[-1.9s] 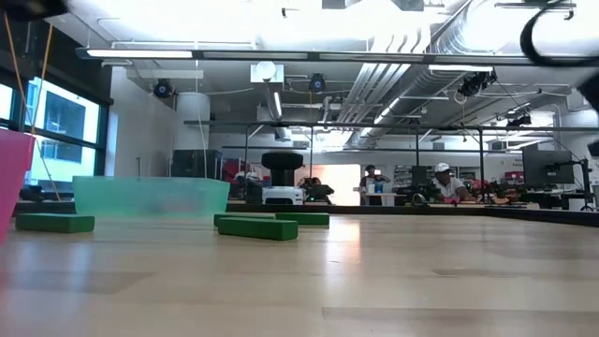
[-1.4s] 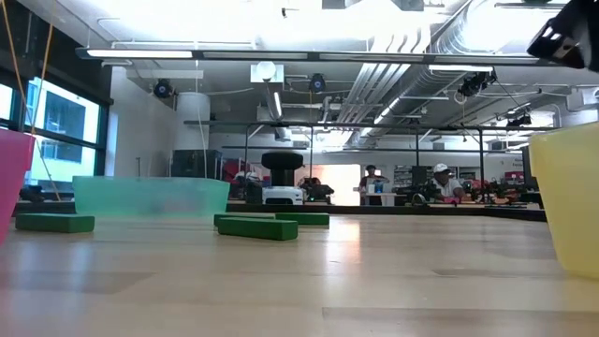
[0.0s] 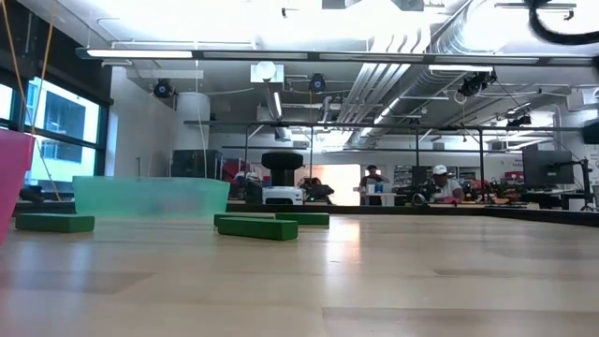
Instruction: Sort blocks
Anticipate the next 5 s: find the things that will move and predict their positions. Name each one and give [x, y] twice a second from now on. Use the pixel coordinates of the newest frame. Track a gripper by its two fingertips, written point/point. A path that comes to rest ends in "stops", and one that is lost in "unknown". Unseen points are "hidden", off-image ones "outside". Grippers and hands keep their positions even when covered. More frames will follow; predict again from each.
green block: [257, 228] [257, 228] [257, 228] [257, 228] [257, 228] [278, 186] hidden hidden hidden hidden hidden
robot's left gripper: outside outside outside outside [62, 37]/[51, 17] [81, 28]/[70, 8] [118, 19]/[111, 1] [137, 15]/outside [136, 9]/outside outside outside
robot's right gripper: outside outside outside [428, 58]/[419, 88] [214, 159]/[238, 166] [272, 250]/[280, 248] [390, 4]/[391, 13] outside outside [402, 31]/[416, 64] [272, 181]/[274, 186]

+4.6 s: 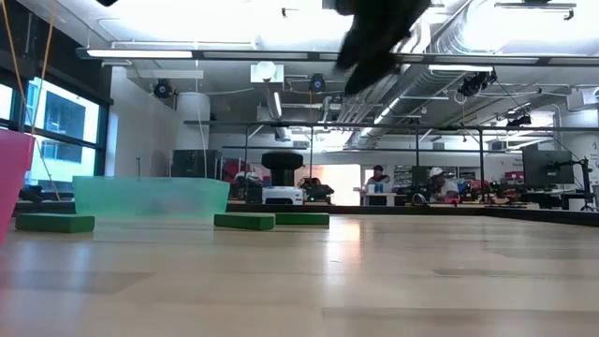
green block: [302, 219] [302, 219] [358, 217] [437, 202] [538, 159] hidden hidden hidden hidden hidden hidden
robot's right gripper: [342, 69]/[350, 92] [271, 207]/[274, 208] [325, 236]/[325, 236] [412, 220]/[411, 219] [585, 65]/[585, 74] outside outside outside [335, 88]/[347, 103] [240, 182]/[261, 189] [212, 234]/[236, 233]

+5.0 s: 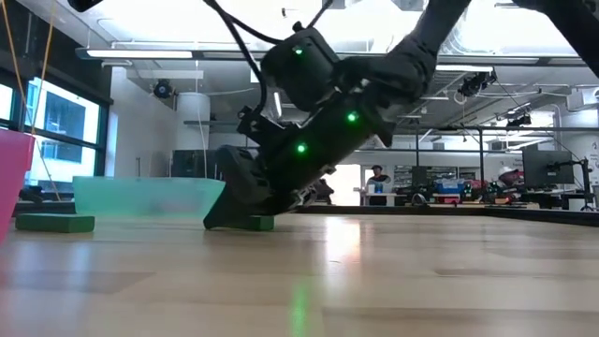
green block: [244, 222] [269, 198] hidden hidden hidden hidden hidden hidden hidden hidden hidden
robot's left gripper: outside outside outside outside [115, 16]/outside [77, 120]/[42, 112] [70, 217]/[24, 220] [91, 212]/[79, 213] outside outside outside
robot's right gripper: [212, 234]/[236, 233] [239, 227]/[246, 228] outside/[387, 5] outside outside outside outside outside outside outside outside

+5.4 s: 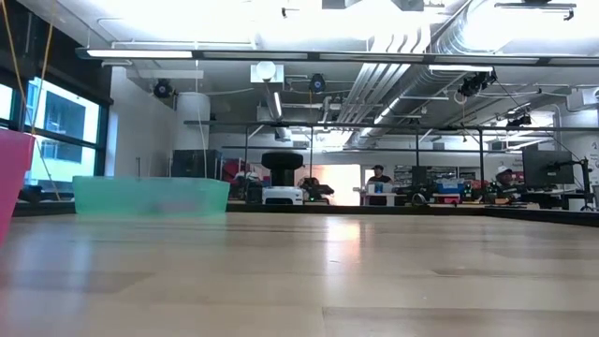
robot's left gripper: outside [214, 4]/outside outside outside outside outside outside outside outside [176, 10]/outside [157, 49]/[148, 27]
robot's right gripper: outside outside outside [519, 7]/[513, 47] [467, 45]/[466, 46] [509, 12]/[509, 12] [507, 41]/[507, 41] [480, 72]/[480, 72] stops

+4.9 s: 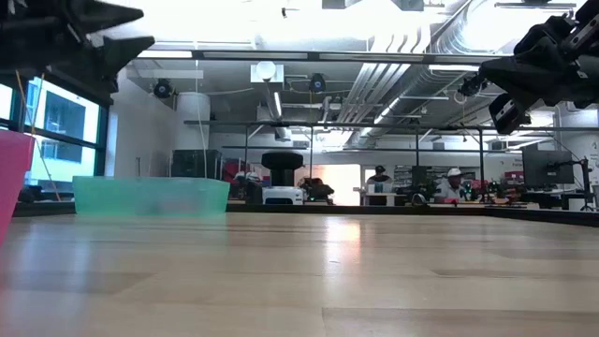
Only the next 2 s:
robot's left gripper: [156, 37]/[145, 13] [151, 80]/[133, 65] stops

